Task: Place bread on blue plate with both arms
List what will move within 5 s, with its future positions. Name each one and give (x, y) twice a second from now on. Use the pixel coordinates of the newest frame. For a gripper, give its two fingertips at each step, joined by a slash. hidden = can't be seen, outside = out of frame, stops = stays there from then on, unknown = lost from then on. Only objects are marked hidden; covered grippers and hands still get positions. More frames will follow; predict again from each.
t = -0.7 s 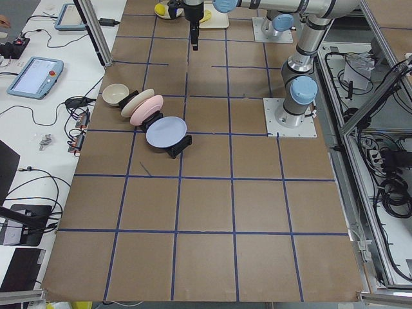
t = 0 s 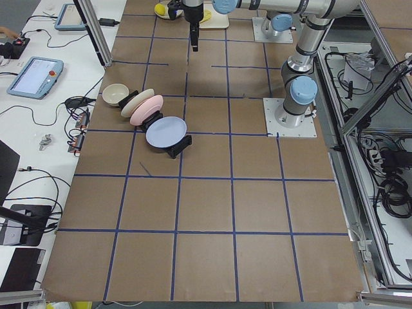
blue plate: (166, 132) (166, 132) (166, 132) (166, 132) (166, 132) (166, 132) (167, 130) (173, 121) (183, 107) (196, 83) (197, 66)
yellow bread: (202, 16) hidden hidden (202, 16) (202, 16) (202, 16) (202, 16) (202, 13) (202, 8) stops
left gripper: (195, 52)/(195, 48) (182, 80)/(180, 76) (167, 113)/(164, 110) (159, 139)/(155, 137) (159, 149)/(155, 146) (159, 156)/(155, 153) (159, 154)/(156, 152) (165, 142)/(162, 141) (175, 125)/(173, 123) (191, 97)/(189, 95) (192, 76)/(191, 75)

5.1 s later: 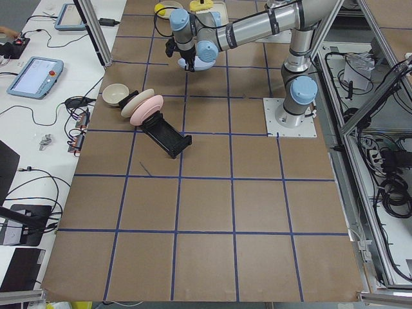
blue plate: (196, 62) (192, 62) (188, 61) stops
yellow bread: (201, 5) (201, 9) (201, 13) hidden hidden hidden (190, 54) stops
left gripper: (192, 71)/(191, 70) (188, 69)/(188, 67) (184, 66)/(184, 64) (182, 69)/(182, 66) (183, 68)/(184, 64) (186, 63)/(187, 60) (189, 59)/(189, 56) stops
right gripper: (201, 2)/(202, 5) (201, 6)/(202, 9) (201, 10)/(202, 13) (198, 23)/(198, 25) (194, 34)/(195, 37) (191, 44)/(193, 47) (189, 51)/(191, 54) (189, 46)/(192, 49) (189, 41)/(192, 45) (189, 37)/(192, 40) (189, 35)/(192, 39)

